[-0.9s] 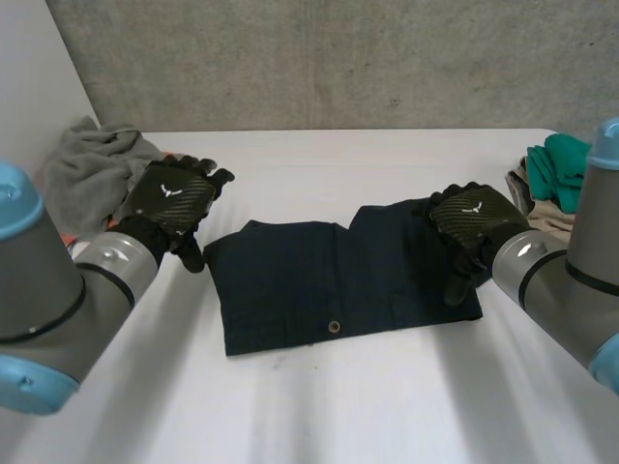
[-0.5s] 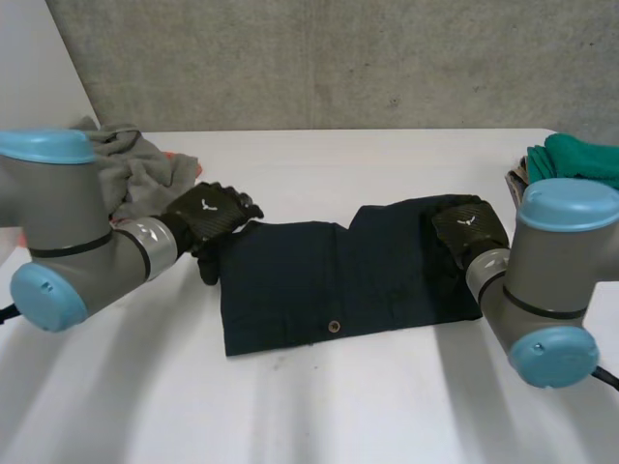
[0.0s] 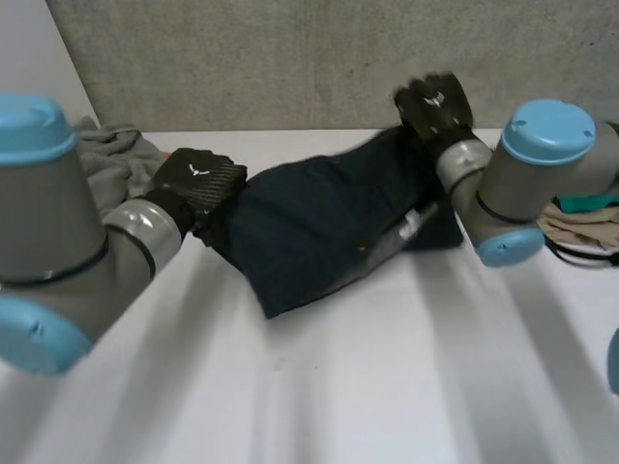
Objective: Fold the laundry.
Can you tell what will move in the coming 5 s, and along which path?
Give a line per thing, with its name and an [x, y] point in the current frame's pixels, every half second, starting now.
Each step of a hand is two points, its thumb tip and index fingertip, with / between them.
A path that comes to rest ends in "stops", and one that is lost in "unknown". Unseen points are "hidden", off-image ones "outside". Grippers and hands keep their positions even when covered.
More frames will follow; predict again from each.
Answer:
dark navy shorts: [331, 218] [323, 239] [314, 259] [309, 265] [314, 187] [319, 82] [316, 159] [313, 220] [310, 216] [309, 215] [322, 281]
left robot hand: [217, 242]/[238, 193] [209, 274]/[234, 222] [202, 307]/[230, 250] [204, 296]/[219, 272] [95, 157]/[106, 124] outside outside [183, 280]/[195, 251] [185, 270]/[194, 244] [188, 266]/[195, 241] [164, 376]/[199, 322]
right robot hand: [418, 157]/[402, 120] [385, 243]/[375, 193] [353, 330]/[347, 267] [345, 354]/[339, 313] [489, 157]/[453, 112] outside outside [419, 281]/[392, 211] [413, 298]/[396, 249] [402, 277]/[385, 248] [464, 335]/[429, 305]

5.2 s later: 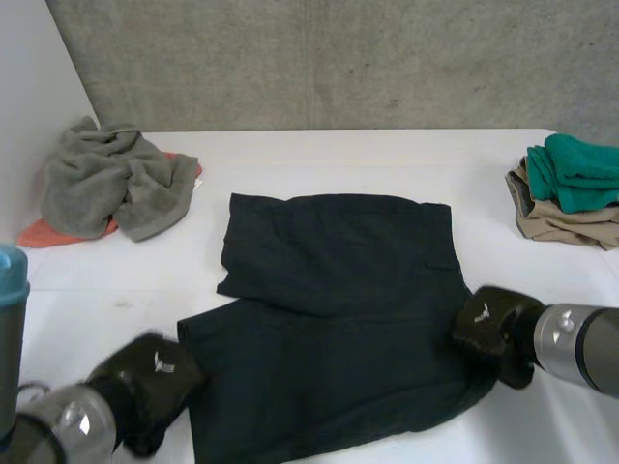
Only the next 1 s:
dark navy shorts: [331, 325] [332, 290] [334, 295]
left robot hand: [147, 450]/[201, 377] [188, 310]/[213, 236] [209, 385]/[233, 336]
right robot hand: [505, 377]/[458, 345] [457, 288]/[427, 257] [470, 300]/[434, 258]

